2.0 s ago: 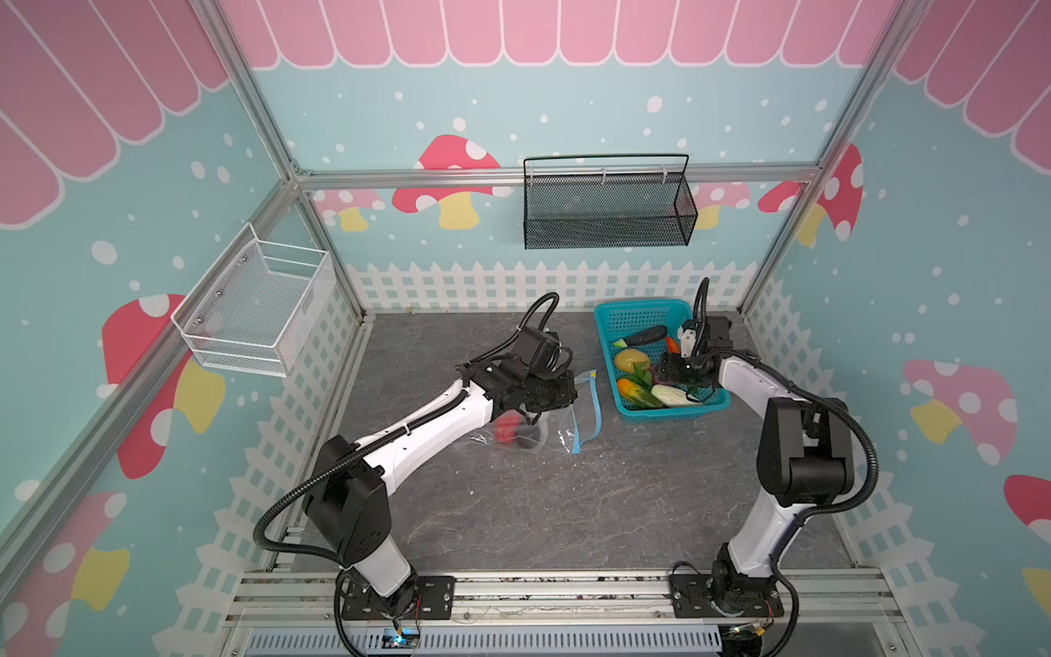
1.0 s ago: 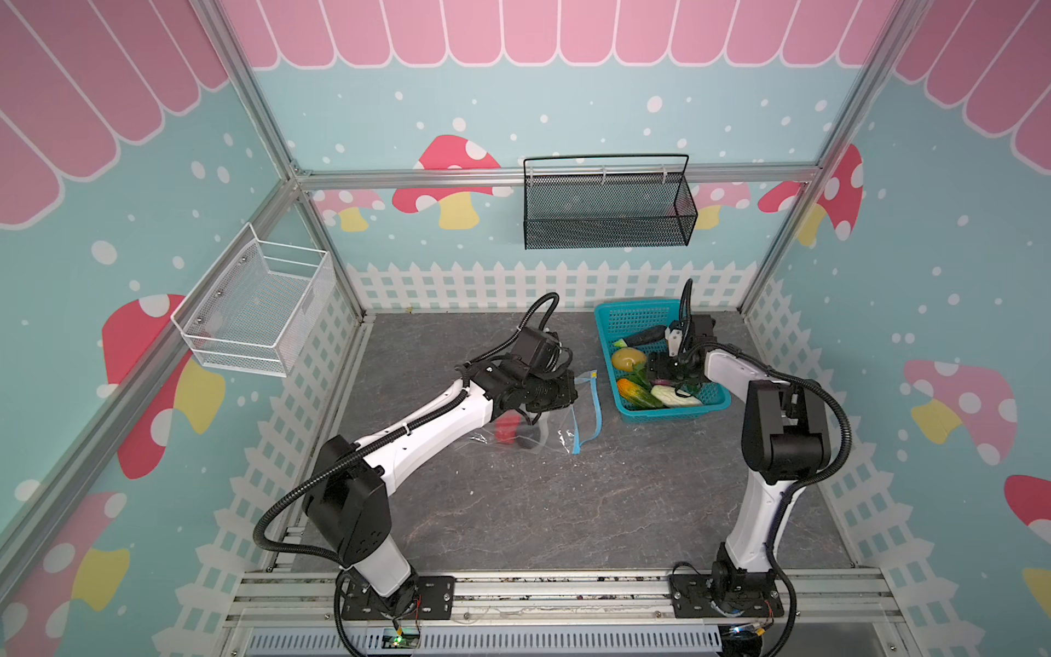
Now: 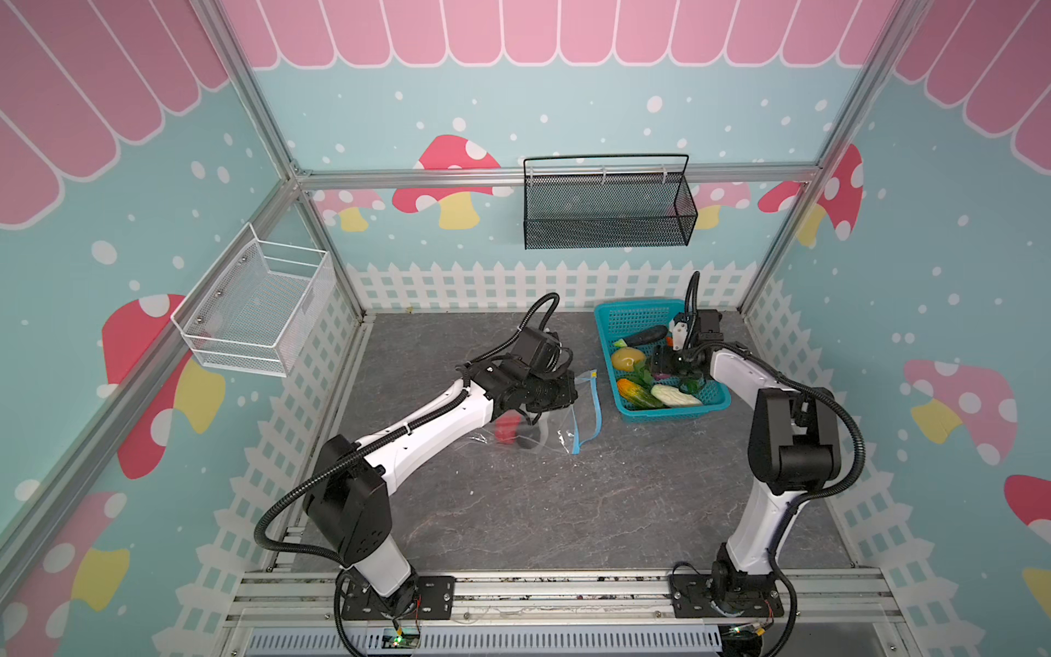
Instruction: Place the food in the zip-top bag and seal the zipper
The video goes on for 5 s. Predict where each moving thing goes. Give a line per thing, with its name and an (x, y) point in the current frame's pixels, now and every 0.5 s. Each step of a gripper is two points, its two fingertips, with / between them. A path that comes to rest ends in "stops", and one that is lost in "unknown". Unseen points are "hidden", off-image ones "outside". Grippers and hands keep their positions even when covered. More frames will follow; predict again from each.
purple onion: (662, 363) (662, 364) (658, 368) (652, 371) (608, 400) (590, 412) (587, 416) (576, 419) (552, 425) stops
robot's right gripper: (648, 363)/(674, 367) (650, 368)/(676, 372) (650, 370)/(676, 375) (649, 363)/(673, 367) (600, 401)/(620, 396) (582, 415)/(600, 410) (580, 420)/(599, 416) (578, 417)/(600, 412) (580, 414)/(602, 409) (637, 365)/(663, 362) (666, 366)/(690, 365)

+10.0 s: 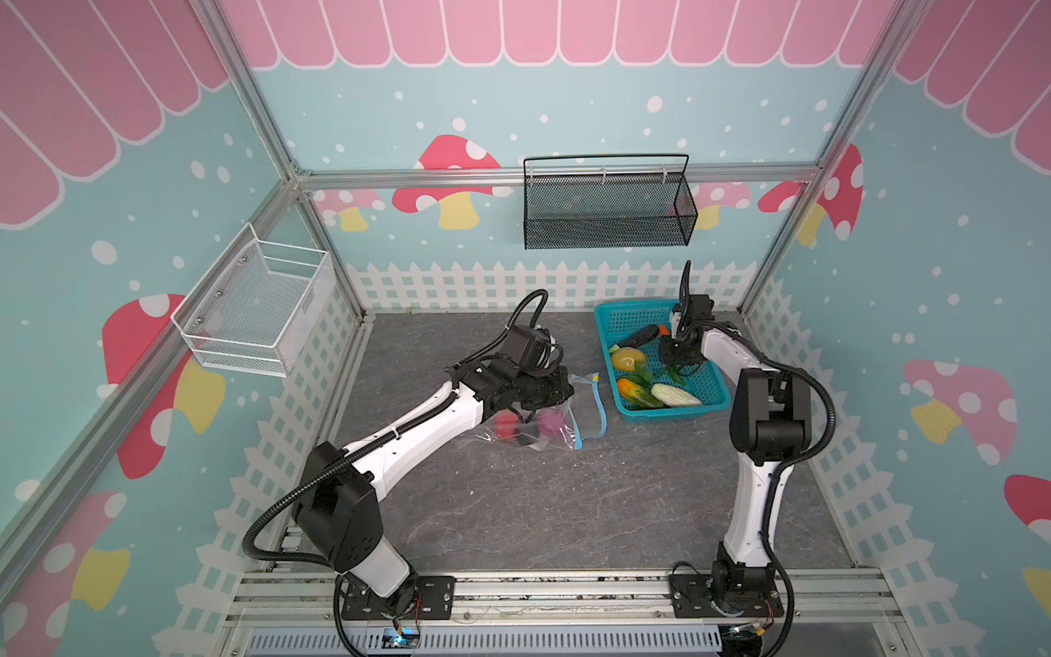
orange carrot: (672, 343) (673, 332) (640, 352) (621, 385) (599, 421) (577, 422) (559, 417) (552, 416) (542, 425) (532, 432) (532, 432)
robot's right gripper: (662, 355)/(674, 356) (671, 351)/(684, 349) (647, 375)/(659, 366) (643, 408)/(651, 395) (629, 441)/(632, 425) (610, 433)/(611, 417) (587, 427)/(588, 410) (574, 424)/(574, 408) (568, 425)/(568, 403) (565, 427)/(565, 402) (602, 389)/(614, 362)

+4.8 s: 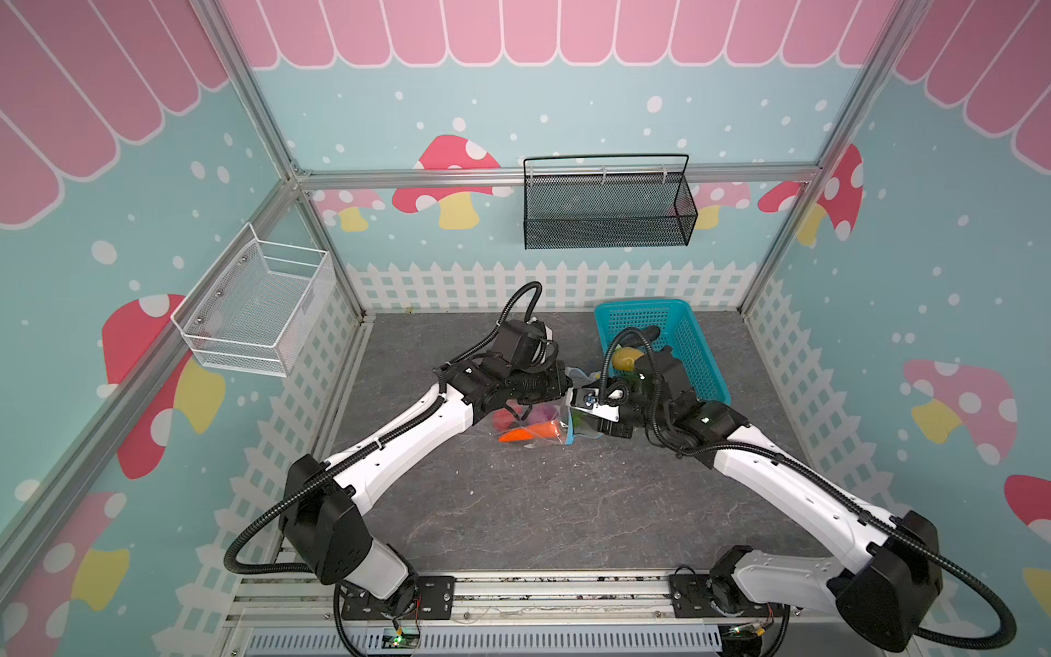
robot's right gripper: (580, 415)/(584, 388) (625, 374)/(639, 351) (630, 359)/(644, 337) (622, 365)/(634, 343) (621, 363)/(635, 337) (617, 366)/(632, 337) (619, 364)/(632, 338) (619, 359)/(632, 335) (625, 364)/(642, 340) (631, 359)/(648, 338) (625, 366)/(641, 345)

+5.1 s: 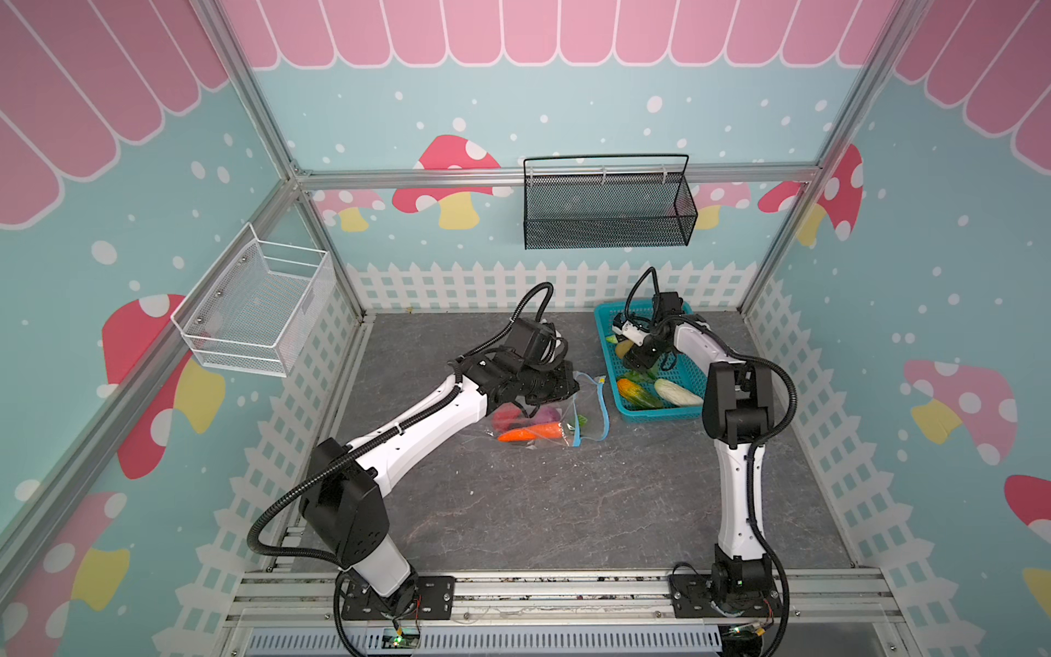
yellow potato: (629, 350) (629, 350) (627, 338) (627, 335) (636, 332) (631, 371) (613, 393) (593, 402) (585, 405) (578, 412) (570, 417)
robot's right gripper: (625, 365)/(640, 346) (625, 362)/(638, 346) (624, 351)/(639, 335) (622, 349)/(639, 334) (628, 346)/(648, 331) (615, 388)/(635, 371) (605, 411)/(624, 392) (583, 419)/(599, 399) (576, 423)/(592, 405) stops

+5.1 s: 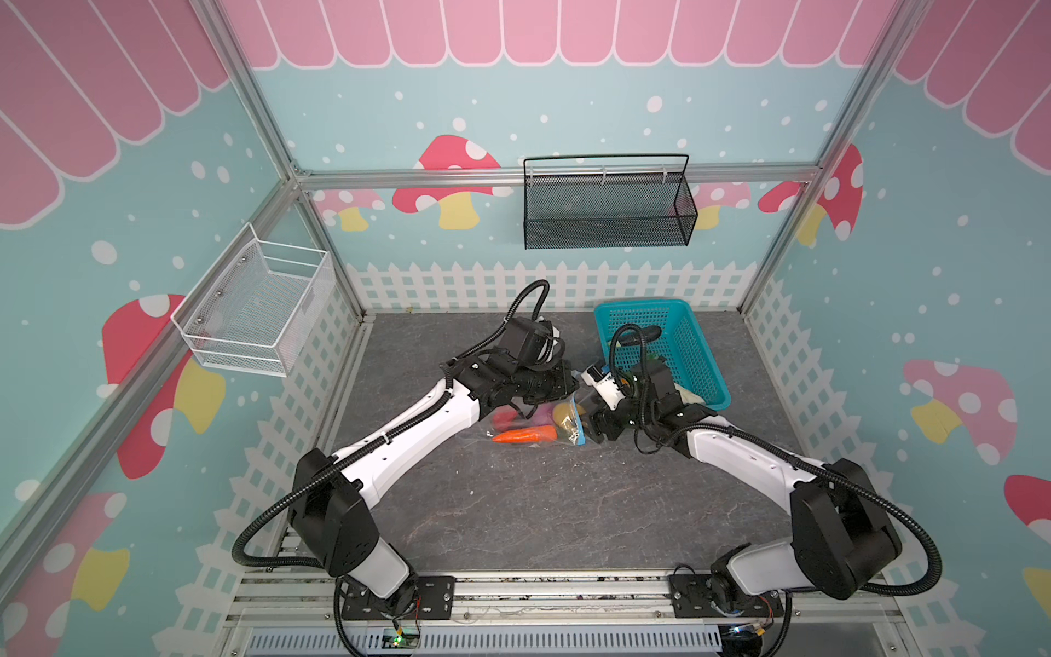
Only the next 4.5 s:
robot's right gripper: (571, 422)/(591, 400) (591, 395)/(615, 373) (623, 366)/(653, 353) (643, 345)/(673, 344) (641, 333)/(666, 339) (644, 331)/(665, 342) (641, 323)/(658, 334) (638, 328)/(653, 338) (634, 329)/(645, 338) (631, 329)/(640, 337)

